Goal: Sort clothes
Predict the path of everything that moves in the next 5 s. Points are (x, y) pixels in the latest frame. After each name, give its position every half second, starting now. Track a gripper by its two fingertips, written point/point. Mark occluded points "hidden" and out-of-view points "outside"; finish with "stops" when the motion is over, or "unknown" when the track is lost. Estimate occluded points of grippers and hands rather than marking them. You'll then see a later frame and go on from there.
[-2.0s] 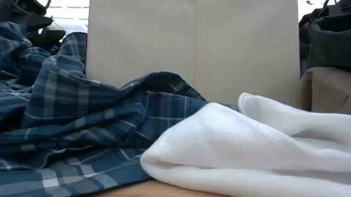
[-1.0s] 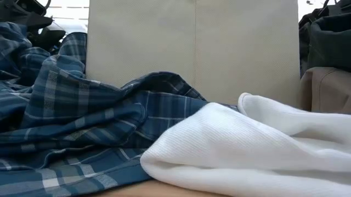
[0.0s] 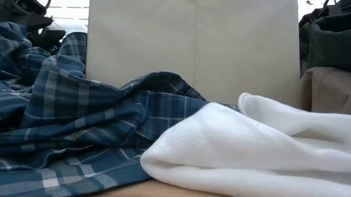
left gripper: (53, 20)/(65, 32) (53, 20)/(65, 32) (53, 20)/(65, 32) (53, 20)/(65, 32) (53, 20)/(65, 32) (53, 20)/(65, 32) (53, 20)/(65, 32) (53, 20)/(65, 32) (61, 25)/(71, 33) (70, 15)/(80, 26) outside
right gripper: (292, 32)/(283, 42) (292, 32)/(283, 42) (292, 32)/(283, 42) (292, 32)/(283, 42) (292, 32)/(283, 42) (292, 32)/(283, 42) (292, 32)/(283, 42) (292, 32)/(283, 42) (290, 32)/(281, 42) (284, 29)/(276, 39) (272, 20)/(265, 30)

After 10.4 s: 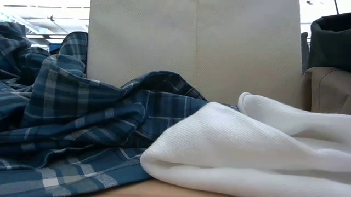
white ribbed garment: (263, 150) (263, 150) (263, 150) (263, 150) (263, 150) (263, 150) (263, 150) (263, 151) (264, 157) (275, 104) (204, 54)
left gripper: outside outside outside (207, 59)/(212, 53) outside outside (257, 47)/(254, 68) (200, 121)/(218, 114) (191, 153)/(208, 141) (218, 57)/(229, 52) outside

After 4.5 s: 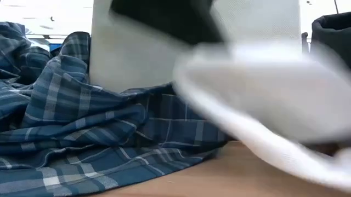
white ribbed garment: (275, 104) (204, 54) (133, 4) (129, 5) (140, 5) hidden hidden hidden hidden hidden hidden

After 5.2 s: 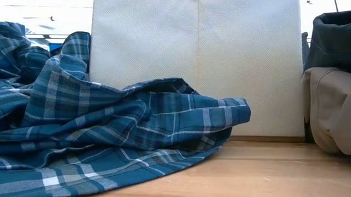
white ribbed garment: hidden hidden hidden hidden hidden (302, 14) (296, 26) (293, 35) stops

